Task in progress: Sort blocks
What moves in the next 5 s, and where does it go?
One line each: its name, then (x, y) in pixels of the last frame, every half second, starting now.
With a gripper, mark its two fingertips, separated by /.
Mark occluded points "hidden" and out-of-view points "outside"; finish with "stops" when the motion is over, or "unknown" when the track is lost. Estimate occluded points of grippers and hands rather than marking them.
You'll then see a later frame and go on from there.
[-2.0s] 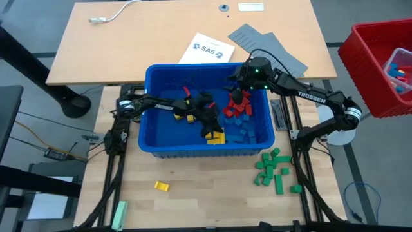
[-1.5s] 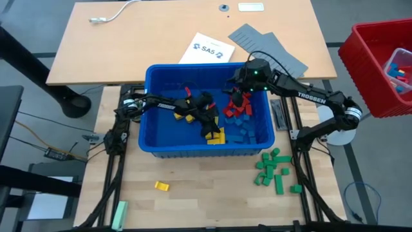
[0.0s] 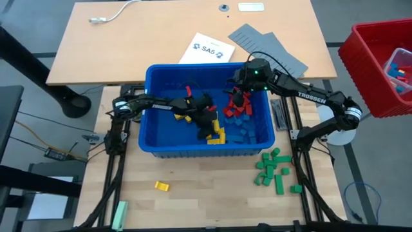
yellow cylinder block: (210, 134) hidden hidden hidden (196, 107) (199, 111) (196, 107) (191, 101) (173, 133) (154, 173) (147, 175)
robot's left gripper: (215, 134)/(215, 134) (216, 128)/(216, 128) (210, 116)/(210, 116) (193, 100)/(193, 100) (189, 105)/(193, 110) (191, 111)/(196, 116) (193, 111)/(196, 115) (188, 98)/(192, 103) (171, 132)/(174, 137) (152, 174)/(156, 178) (143, 175)/(148, 178)

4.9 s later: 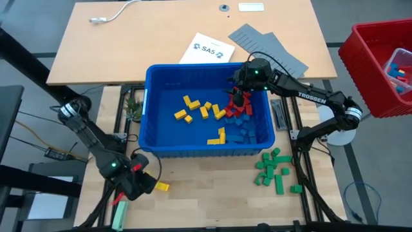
yellow cylinder block: (147, 175) (149, 173) (156, 177) stops
yellow rectangular block: (180, 114) (180, 114) (180, 114) (180, 114) (180, 114) (180, 114) (180, 114) (179, 116) (175, 123) (171, 131) (159, 155)
robot's left gripper: (143, 176)/(148, 179) (145, 172)/(151, 175) (144, 169)/(152, 174) (153, 117)/(161, 122) (167, 90)/(175, 97) (181, 100)/(185, 107) (178, 111)/(182, 118) (179, 112)/(182, 119) (185, 99)/(187, 104) (174, 122)/(176, 127) (160, 158)/(164, 162)

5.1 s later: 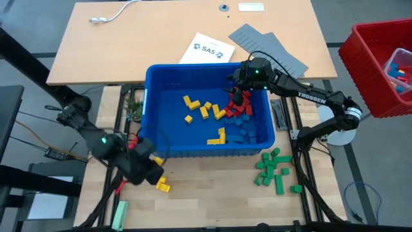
yellow rectangular block: (156, 161) (147, 178) (145, 179) hidden (145, 180) stops
yellow rectangular block: (194, 105) (194, 105) (194, 105) (194, 105) (194, 105) (194, 105) (194, 105) (194, 105) (194, 105) (193, 105) (183, 105)
robot's left gripper: (156, 162)/(161, 166) (146, 178)/(151, 181) (142, 177)/(147, 180) (144, 176)/(152, 179) (154, 124)/(161, 129) (167, 77)/(176, 84) (189, 76)/(195, 83) (197, 98)/(202, 105) (192, 99)/(197, 105) (193, 103)/(196, 108) (195, 92)/(198, 97)

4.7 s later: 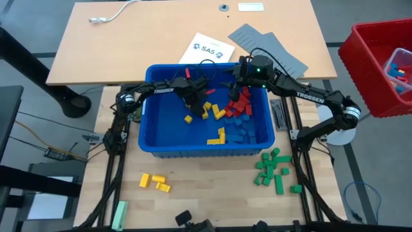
yellow rectangular block: (193, 104) (176, 106) (159, 107) (149, 138) hidden hidden hidden (136, 172) stops
robot's left gripper: (193, 103)/(195, 107) (189, 87)/(192, 92) (157, 101)/(162, 106) (149, 141)/(153, 144) (138, 168)/(144, 171) (135, 171)/(141, 172) (134, 171)/(142, 173) (140, 148)/(148, 152) (150, 94)/(160, 98) (184, 84)/(193, 88) (205, 102)/(212, 105)
robot's right gripper: (218, 82)/(221, 72) (221, 82)/(223, 72) (220, 81)/(223, 71) (220, 81)/(223, 70) (219, 81)/(222, 70) (219, 82)/(221, 72) (219, 83)/(221, 73) (218, 83)/(221, 72) (218, 83)/(220, 73) (218, 83)/(220, 73) (226, 73)/(231, 64)

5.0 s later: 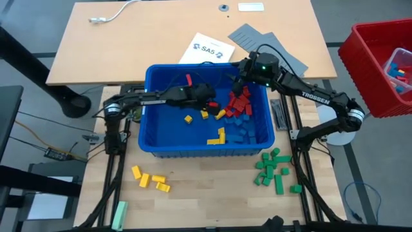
yellow rectangular block: (204, 112) hidden hidden hidden hidden hidden hidden (150, 147) (147, 165) stops
robot's left gripper: (205, 102)/(212, 105) (202, 109)/(210, 111) (200, 110)/(208, 112) (200, 113)/(206, 116) (205, 99)/(209, 102) (180, 88)/(185, 92) (160, 107)/(165, 111) (143, 154)/(148, 158) (136, 178)/(140, 183) (143, 168)/(148, 171) (142, 165)/(148, 167)

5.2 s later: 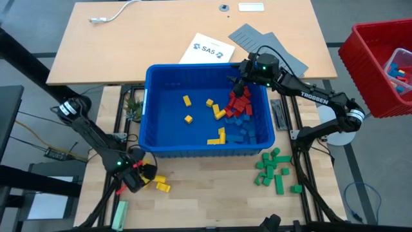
narrow yellow block: (187, 101) (187, 101) (187, 101) (187, 101) hidden hidden hidden hidden hidden hidden (161, 96)
robot's left gripper: (142, 166)/(150, 169) (144, 165)/(152, 169) (153, 103)/(162, 104) (183, 76)/(193, 79) (189, 90)/(198, 91) (185, 98)/(194, 97) (183, 101)/(192, 100) (182, 101)/(187, 101) (193, 92)/(197, 93) (188, 76)/(194, 80) (153, 98)/(159, 100)

